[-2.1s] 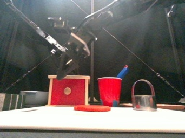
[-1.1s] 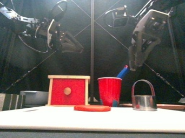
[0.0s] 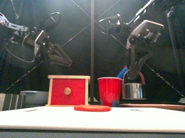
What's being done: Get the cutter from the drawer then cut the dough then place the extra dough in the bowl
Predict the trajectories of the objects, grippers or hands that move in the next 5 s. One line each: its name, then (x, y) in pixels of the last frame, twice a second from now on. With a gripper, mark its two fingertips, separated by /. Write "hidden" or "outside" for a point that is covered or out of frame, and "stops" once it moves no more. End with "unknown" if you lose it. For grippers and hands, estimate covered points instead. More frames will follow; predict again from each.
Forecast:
metal round cutter with handle: (134, 86) (99, 82) (92, 88) (92, 89) (92, 91) stops
robot's left gripper: (71, 62)/(73, 59) (65, 64)/(66, 61) (60, 61)/(61, 58) (60, 61)/(60, 58) (60, 61)/(60, 57) (67, 58)/(67, 53) (78, 62)/(78, 58) (82, 74)/(80, 69) (84, 78)/(84, 75) (86, 81)/(85, 77) (88, 85)/(88, 81)
robot's right gripper: (129, 74)/(127, 76) (95, 68)/(95, 69) (86, 74)/(87, 75) (86, 78)/(87, 79) (85, 72)/(87, 76) (88, 55)/(88, 61) (102, 52)/(98, 61) (97, 69)/(95, 75) (103, 68)/(100, 75) (101, 75)/(99, 80) (96, 77)/(96, 82)

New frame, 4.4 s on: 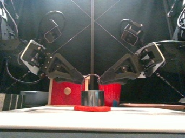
robot's left gripper: (86, 80)/(85, 77) (87, 85)/(88, 82) (89, 86)/(89, 83) (90, 86)/(90, 84) (88, 89)/(88, 87) (86, 94)/(85, 93) (86, 97)/(85, 97) (83, 108)/(81, 109) (82, 108)/(80, 109) (81, 111)/(79, 113) (81, 113)/(79, 115)
robot's right gripper: (102, 75)/(99, 80) (97, 77)/(96, 82) (97, 80)/(98, 86) (97, 80)/(97, 84) (97, 84)/(97, 87) (98, 88)/(98, 89) (101, 93)/(101, 94) (100, 93)/(100, 94) (100, 97)/(100, 97) (100, 100)/(100, 100) (100, 100)/(100, 101)

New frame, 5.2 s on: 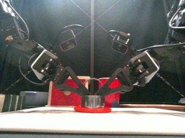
metal round cutter with handle: (93, 95) (92, 95) (90, 94) stops
flat red dough: (93, 109) (91, 109) (89, 109) (88, 108) stops
robot's left gripper: (81, 113)/(79, 115) (85, 105)/(84, 106) (88, 95)/(86, 95) (89, 88)/(88, 87) (84, 86)/(81, 84) (80, 89)/(76, 88) (78, 92)/(76, 93) (80, 97)/(79, 99) (79, 102)/(77, 104) (79, 105)/(76, 107) (79, 105)/(77, 107)
robot's right gripper: (100, 100)/(100, 101) (96, 97)/(95, 98) (91, 89)/(91, 92) (91, 80)/(90, 84) (89, 79)/(89, 84) (86, 75)/(87, 81) (86, 68)/(87, 76) (86, 67)/(88, 77) (84, 72)/(86, 79) (86, 76)/(88, 82) (85, 80)/(87, 86)

